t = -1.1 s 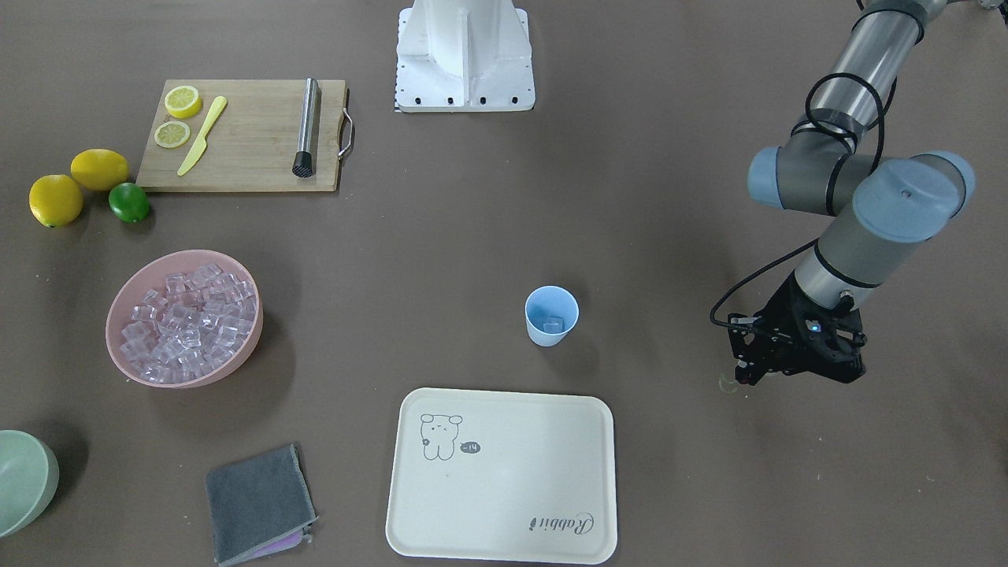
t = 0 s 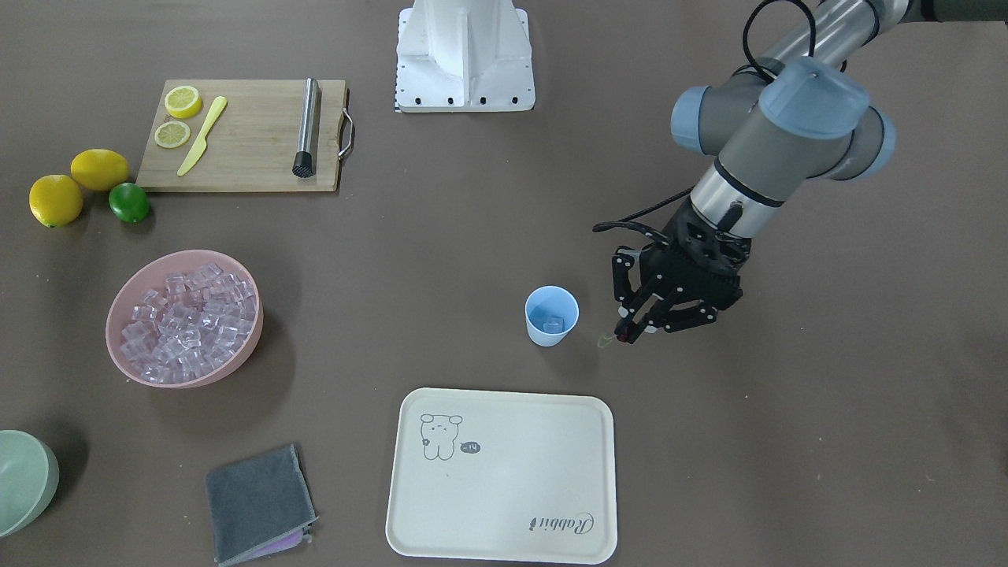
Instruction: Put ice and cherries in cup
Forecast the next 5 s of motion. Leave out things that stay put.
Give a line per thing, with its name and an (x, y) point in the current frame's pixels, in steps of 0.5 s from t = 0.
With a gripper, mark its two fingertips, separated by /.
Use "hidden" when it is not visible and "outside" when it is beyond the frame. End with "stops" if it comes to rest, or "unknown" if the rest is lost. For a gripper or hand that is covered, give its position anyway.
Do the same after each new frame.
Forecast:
dark red cherry: (621, 335) (592, 324) (563, 312) (554, 310) stops
robot's left gripper: (606, 339)/(597, 333) (565, 325)/(556, 319) (558, 320)/(550, 314) (569, 324)/(546, 309) (631, 351)/(574, 318) (810, 399)/(737, 377) outside/(931, 388) outside outside outside outside

